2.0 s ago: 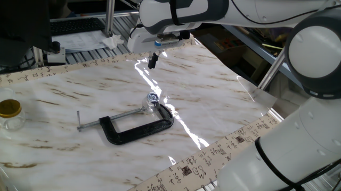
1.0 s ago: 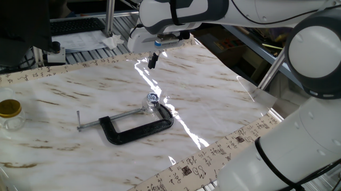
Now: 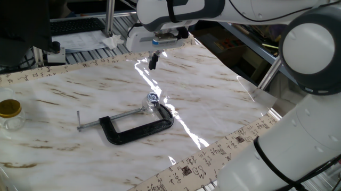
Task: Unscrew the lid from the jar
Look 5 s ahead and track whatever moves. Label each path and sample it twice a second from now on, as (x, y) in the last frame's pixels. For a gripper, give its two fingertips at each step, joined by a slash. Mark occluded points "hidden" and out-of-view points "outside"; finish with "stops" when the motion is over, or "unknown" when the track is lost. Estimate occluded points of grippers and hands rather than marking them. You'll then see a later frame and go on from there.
robot gripper: (150, 69)/(153, 68) (152, 68)/(156, 67) (152, 71)/(155, 71) (152, 73)/(155, 72) (152, 74)/(155, 74) (152, 74)/(155, 74) (152, 74)/(155, 74) (152, 74)/(155, 74) (151, 75)/(153, 75) (150, 81)/(153, 81) (150, 88)/(153, 88)

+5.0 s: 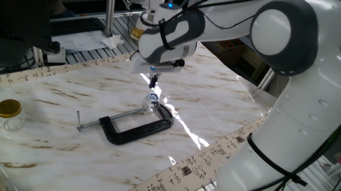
robot gripper: (150, 88)/(153, 88) (152, 95)/(155, 95) (153, 97)/(156, 97) (153, 97)/(156, 97) (153, 97)/(156, 97) (149, 98)/(161, 96) (146, 98)/(165, 96) (145, 98)/(165, 96) (143, 100)/(163, 97) (142, 99)/(164, 99) (142, 97)/(164, 101)

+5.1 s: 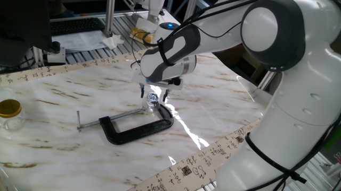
robot gripper: (142, 97)/(164, 101) (142, 96)/(163, 102) (143, 94)/(162, 103) (143, 93)/(161, 105) (145, 92)/(159, 106) (146, 92)/(157, 106) (149, 95)/(155, 103) (149, 95)/(155, 102) (149, 95)/(155, 103) (148, 92)/(156, 105) (148, 90)/(156, 107)

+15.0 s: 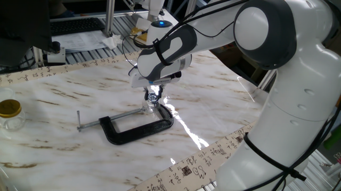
robot gripper: (146, 100)/(160, 97) (144, 101)/(163, 97) (143, 100)/(164, 97) (144, 99)/(165, 98) (144, 96)/(166, 98) (144, 94)/(166, 99) (145, 92)/(165, 101) (146, 90)/(164, 102) (147, 88)/(162, 103) (148, 87)/(159, 104) (149, 87)/(158, 105)

